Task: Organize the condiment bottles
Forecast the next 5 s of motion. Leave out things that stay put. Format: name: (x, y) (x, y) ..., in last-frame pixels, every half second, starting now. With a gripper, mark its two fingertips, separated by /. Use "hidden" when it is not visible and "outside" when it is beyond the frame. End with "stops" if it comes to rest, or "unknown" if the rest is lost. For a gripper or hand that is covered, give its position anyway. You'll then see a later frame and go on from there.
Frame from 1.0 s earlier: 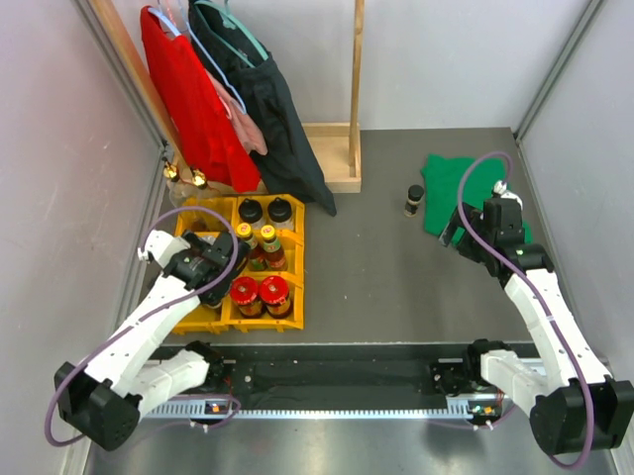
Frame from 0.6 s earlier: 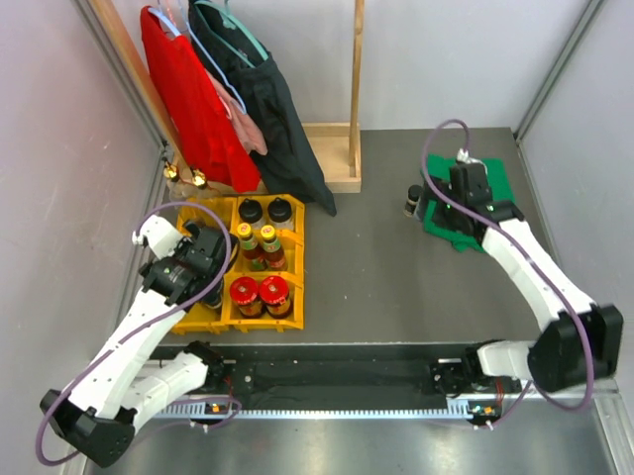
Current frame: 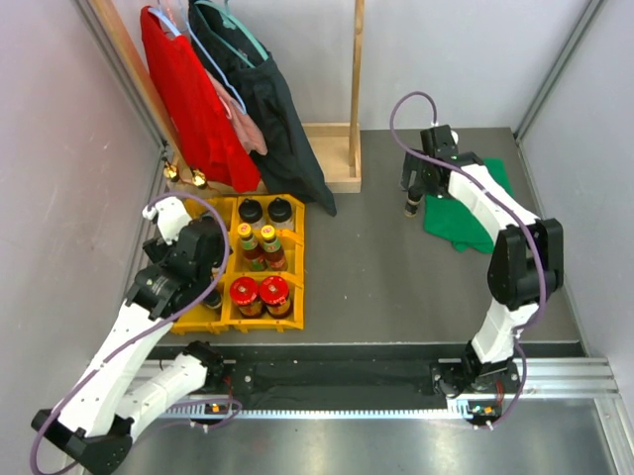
small black-capped spice bottle: (413, 201) (413, 201) (410, 202) hidden (339, 203) (274, 252) (224, 274) (201, 304) hidden hidden hidden
robot's left gripper: (177, 257)/(214, 239) (182, 242)/(221, 231) (180, 239)/(220, 228) (165, 242)/(204, 225) (157, 222)/(191, 200) (127, 180)/(159, 150) (100, 183)/(127, 149) (86, 211)/(109, 174) (85, 230)/(102, 191) stops
robot's right gripper: (405, 189)/(437, 195) (402, 193)/(425, 195) (406, 199)/(419, 200) (370, 191)/(384, 189) (341, 198)/(355, 192) (271, 250)/(280, 237) (217, 279)/(222, 263) (202, 312)/(203, 296) (195, 308)/(196, 291) (196, 309)/(196, 293) (207, 316)/(207, 300)

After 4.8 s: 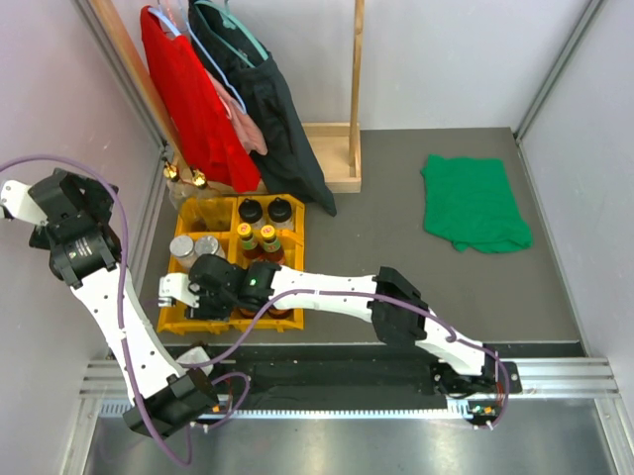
robot's left gripper: (85, 230)/(99, 189) (84, 230)/(99, 189) (83, 231)/(97, 190) (83, 231)/(97, 190) (82, 231)/(97, 190) (78, 227)/(92, 185) (84, 221)/(101, 181) (112, 209)/(135, 176) (164, 201)/(194, 179) (213, 222)/(246, 211) (223, 244)/(258, 235)
robot's right gripper: (206, 316)/(207, 300) (205, 313)/(205, 298) (205, 317)/(206, 296) (203, 317)/(205, 294) (203, 315)/(205, 293) (199, 305)/(202, 284) (218, 287)/(225, 267) (249, 246)/(270, 220) (332, 217)/(370, 200) (389, 224)/(429, 222) (412, 226)/(451, 231)

